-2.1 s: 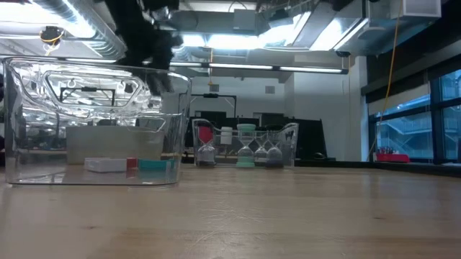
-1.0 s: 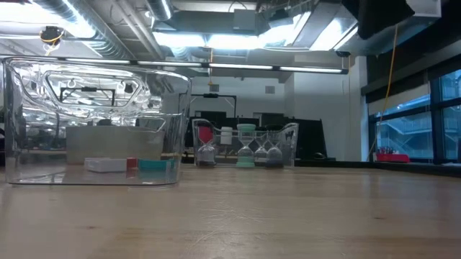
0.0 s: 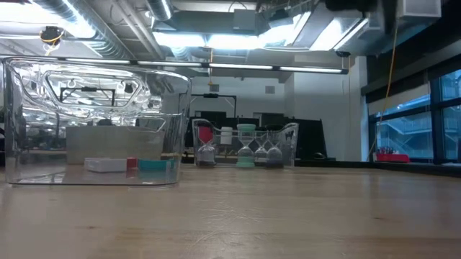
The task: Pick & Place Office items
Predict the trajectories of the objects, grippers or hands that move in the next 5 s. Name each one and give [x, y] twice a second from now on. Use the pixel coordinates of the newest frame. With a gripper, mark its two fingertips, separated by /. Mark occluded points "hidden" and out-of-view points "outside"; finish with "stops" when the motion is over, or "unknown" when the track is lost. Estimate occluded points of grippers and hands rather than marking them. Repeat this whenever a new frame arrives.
small red box: hidden hidden hidden hidden hidden hidden hidden hidden hidden [454, 193] [375, 119]
robot's right gripper: outside/[381, 28] outside/[424, 94] outside/[396, 125] outside/[416, 105] [422, 67]/outside outside [459, 147]/outside outside outside outside [377, 122]/[409, 150]

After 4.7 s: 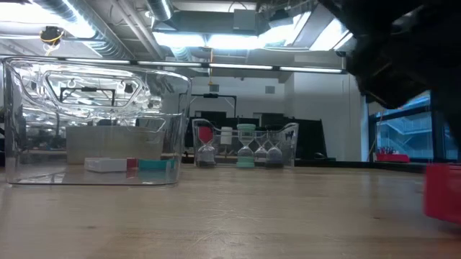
small red box: [454, 193] [323, 69] [259, 4] hidden hidden hidden hidden hidden [169, 73] [144, 90] hidden
robot's left gripper: outside outside outside outside outside outside outside outside [210, 28]/[218, 20] [133, 92]/[142, 93] [130, 126]/[139, 126]
robot's right gripper: outside [312, 66]/[335, 90] outside/[261, 5] outside outside outside outside outside outside outside outside

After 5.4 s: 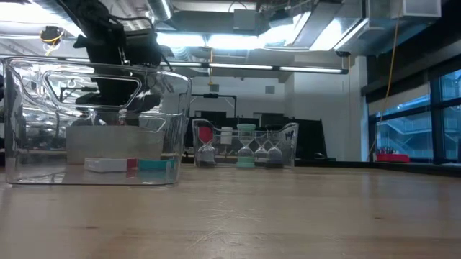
robot's left gripper: [123, 135]/[133, 136] [134, 132]/[147, 131] [134, 73]/[144, 69] [116, 35]/[123, 28] [129, 54]/[133, 44] [134, 38]/[131, 27] [128, 48]/[124, 38] stops
robot's right gripper: outside outside outside/[325, 1] [335, 9]/[334, 17] [355, 32]/[352, 48] [359, 27]/[337, 49] [349, 60]/[332, 76] [349, 79]/[333, 93] [339, 93]/[335, 106] [338, 113]/[348, 119] [339, 115]/[341, 121]

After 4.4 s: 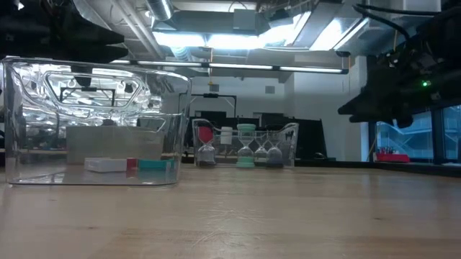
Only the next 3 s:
robot's left gripper: [128, 53]/[125, 41] [128, 53]/[125, 41] [125, 35]/[121, 22] [122, 34]/[122, 21] [109, 44]/[113, 34] [89, 50]/[96, 43] [84, 51]/[92, 45]
robot's right gripper: [337, 112]/[348, 120] [338, 115]/[342, 120] [344, 69]/[342, 85] [357, 33]/[354, 53] [359, 39]/[361, 56] [364, 50]/[371, 64] [364, 50]/[372, 64]

